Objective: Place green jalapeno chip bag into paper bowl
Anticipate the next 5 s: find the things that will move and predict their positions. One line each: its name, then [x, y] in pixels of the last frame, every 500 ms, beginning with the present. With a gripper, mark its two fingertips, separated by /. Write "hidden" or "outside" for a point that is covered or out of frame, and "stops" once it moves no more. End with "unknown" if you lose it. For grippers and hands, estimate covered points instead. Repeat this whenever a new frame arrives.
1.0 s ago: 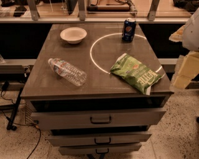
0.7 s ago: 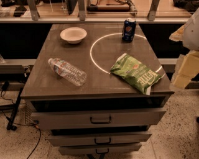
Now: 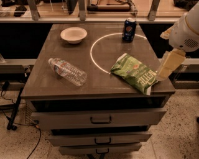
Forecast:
green jalapeno chip bag: [136, 73] [136, 73] [136, 72] [136, 70] [134, 66] [134, 60] [135, 48] [130, 39] [114, 34] [92, 16] [85, 13]
robot gripper: [159, 79]/[161, 36] [146, 82]/[149, 47] [138, 82]/[142, 54] [134, 79]/[138, 59] [134, 72]/[136, 60] [134, 63]/[136, 57] [134, 50]/[136, 45] [130, 41]/[132, 35] [116, 35]/[118, 30] [94, 19]/[96, 15] [87, 16]/[89, 11]

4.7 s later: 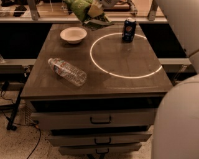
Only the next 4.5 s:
green jalapeno chip bag: [88, 13] [84, 13] [76, 13] [68, 14] [66, 16] [68, 20] [68, 29] [67, 29] [66, 29] [65, 29]
robot gripper: [90, 16]/[92, 11] [86, 16]/[88, 11] [78, 16]/[80, 12] [70, 17]/[72, 13] [67, 19]/[69, 15] [67, 24]/[70, 18] [65, 34]/[70, 21] outside outside outside

